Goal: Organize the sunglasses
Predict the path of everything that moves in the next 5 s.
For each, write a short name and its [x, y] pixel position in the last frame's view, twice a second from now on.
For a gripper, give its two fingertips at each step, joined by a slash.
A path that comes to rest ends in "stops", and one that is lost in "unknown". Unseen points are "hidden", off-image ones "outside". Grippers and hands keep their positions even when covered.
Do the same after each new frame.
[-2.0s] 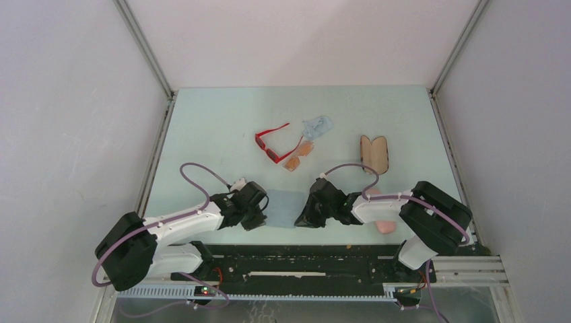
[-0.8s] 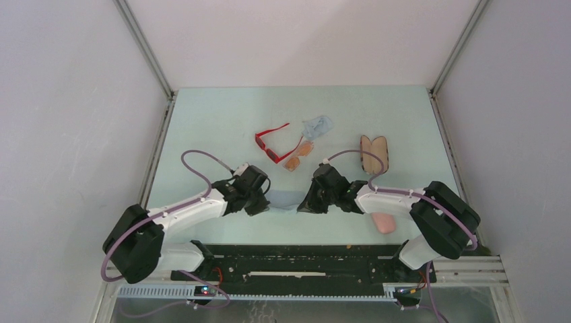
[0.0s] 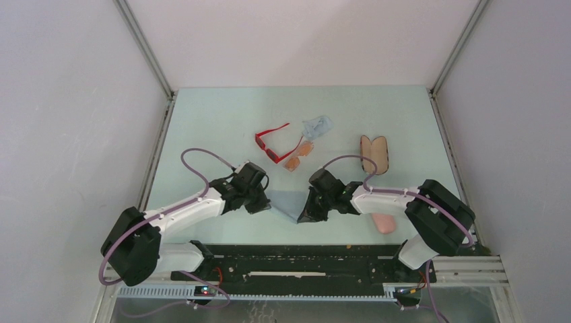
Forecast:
robot's right gripper: [299, 220]/[299, 220] [299, 225]/[299, 225] [303, 219]/[303, 219] [300, 211]/[300, 211] [301, 213]/[301, 213] [299, 226]/[305, 224] [297, 228]/[303, 225] [299, 226]/[299, 226] [303, 215]/[303, 215] [304, 212]/[304, 212] [302, 208]/[302, 208]

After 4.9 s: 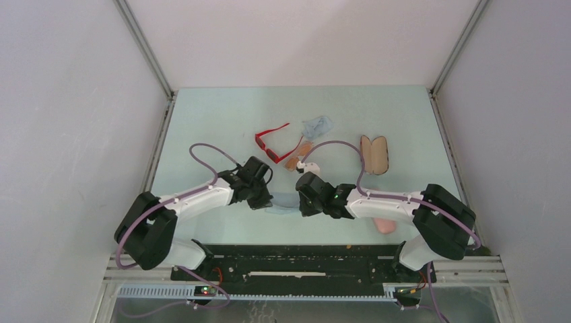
robot's left gripper: [270, 204]/[270, 204] [272, 199]/[272, 199] [271, 201]/[271, 201] [272, 199]/[272, 199] [271, 199]/[271, 199] [265, 195]/[270, 193] [271, 191]/[275, 189] [272, 198]/[275, 196] [270, 195]/[273, 193] [265, 202]/[269, 201] [267, 198]/[271, 196]
robot's right gripper: [302, 207]/[302, 207] [303, 207]/[303, 207] [303, 207]/[303, 207] [304, 205]/[304, 205] [304, 202]/[308, 201] [307, 197]/[312, 196] [302, 199]/[302, 199] [305, 198]/[305, 198] [302, 195]/[302, 195] [308, 200]/[308, 200] [302, 201]/[302, 201]

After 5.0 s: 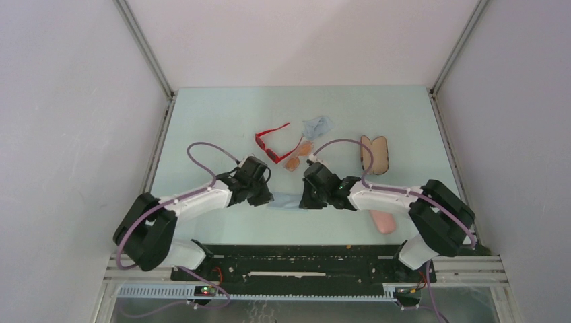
open tan-lined glasses case: [375, 154] [375, 154] [375, 154] [375, 154] [375, 154] [375, 154] [375, 154] [375, 154] [358, 161] [346, 168] [341, 178]
robot's left gripper: [269, 200]/[272, 198] [270, 202]/[273, 201] [272, 192]/[276, 191] [271, 194]/[275, 193] [273, 193]/[276, 192] [261, 184]/[265, 182] [254, 196]/[259, 195] [255, 196]/[260, 194] stops
robot's right gripper: [301, 205]/[301, 205] [311, 213]/[311, 213] [302, 193]/[302, 193] [308, 195]/[308, 195] [315, 198]/[315, 198] [327, 183]/[327, 183] [352, 166]/[359, 169] [363, 148]/[370, 152] [352, 153]/[352, 153] [326, 175]/[326, 175] [326, 183]/[332, 181]

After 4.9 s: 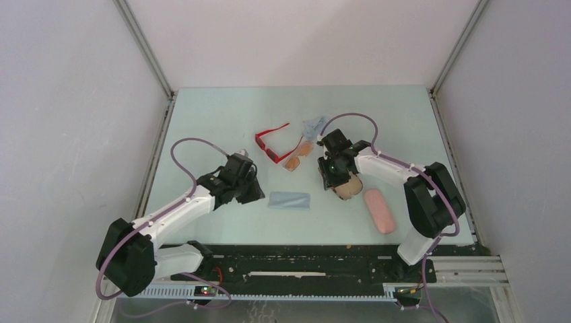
robot's left gripper: [258, 197]/[263, 195] [260, 201]/[268, 199] [264, 201]/[273, 199] [270, 201]/[277, 198] [270, 198]/[277, 195] [274, 197]/[279, 195] [266, 199]/[274, 197] [275, 199]/[279, 198] [279, 199]/[279, 199] [279, 204]/[279, 204] [279, 205]/[279, 205]
robot's right gripper: [326, 187]/[333, 186] [323, 179]/[331, 179] [300, 202]/[308, 202] [304, 202]/[311, 204] [306, 199]/[311, 201] [304, 198]/[309, 199] [305, 198]/[309, 199] [305, 199]/[309, 200] [306, 200]/[306, 200] [312, 199]/[312, 199] [313, 198]/[313, 198]

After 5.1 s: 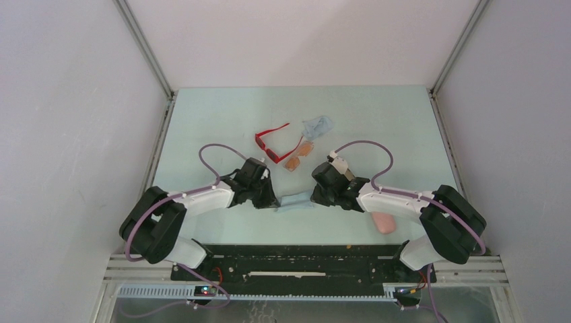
light blue cleaning cloth: [295, 201] [296, 205] [298, 206] [298, 206] [299, 205] [304, 197] [322, 179] [335, 174] [335, 176] [329, 187] [329, 187]
robot's left gripper: [279, 205]/[279, 205] [282, 204]/[282, 204] [275, 210]/[284, 209] [281, 208]/[286, 207] [285, 208]/[285, 208] [293, 195]/[293, 195] [306, 174]/[306, 174] [327, 159]/[327, 159] [329, 164]/[329, 164] [320, 180]/[320, 180] [319, 182]/[319, 182]
robot's right gripper: [313, 198]/[313, 198] [313, 200]/[313, 200] [314, 205]/[321, 207] [312, 206]/[316, 206] [313, 206]/[313, 206] [316, 199]/[316, 199] [330, 186]/[330, 186] [343, 184]/[343, 184] [345, 189]/[345, 189] [343, 197]/[343, 197] [343, 198]/[343, 198]

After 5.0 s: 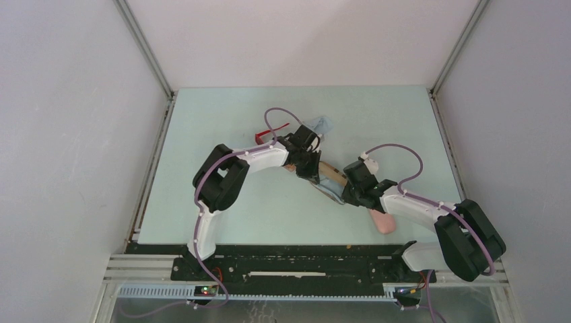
open tan-lined glasses case: [332, 182] [333, 181] [333, 181] [333, 180] [332, 180] [332, 180] [331, 178] [329, 176] [329, 170] stops
robot's left gripper: [319, 182]/[319, 182] [321, 178]/[321, 178] [323, 178]/[323, 178] [321, 174]/[321, 174] [320, 174]/[320, 174] [317, 175]/[319, 175] [314, 176]/[319, 177] [308, 175]/[316, 176] [308, 170]/[316, 171] [307, 157]/[315, 158] [289, 159]/[299, 160]
robot's right gripper: [344, 198]/[344, 198] [342, 198]/[342, 198] [342, 197]/[342, 197] [341, 197]/[341, 197] [341, 197]/[341, 197] [341, 196]/[343, 196] [342, 192]/[348, 194] [345, 190]/[351, 193] [347, 188]/[354, 191] [341, 170]/[349, 170] [333, 149]/[343, 149]

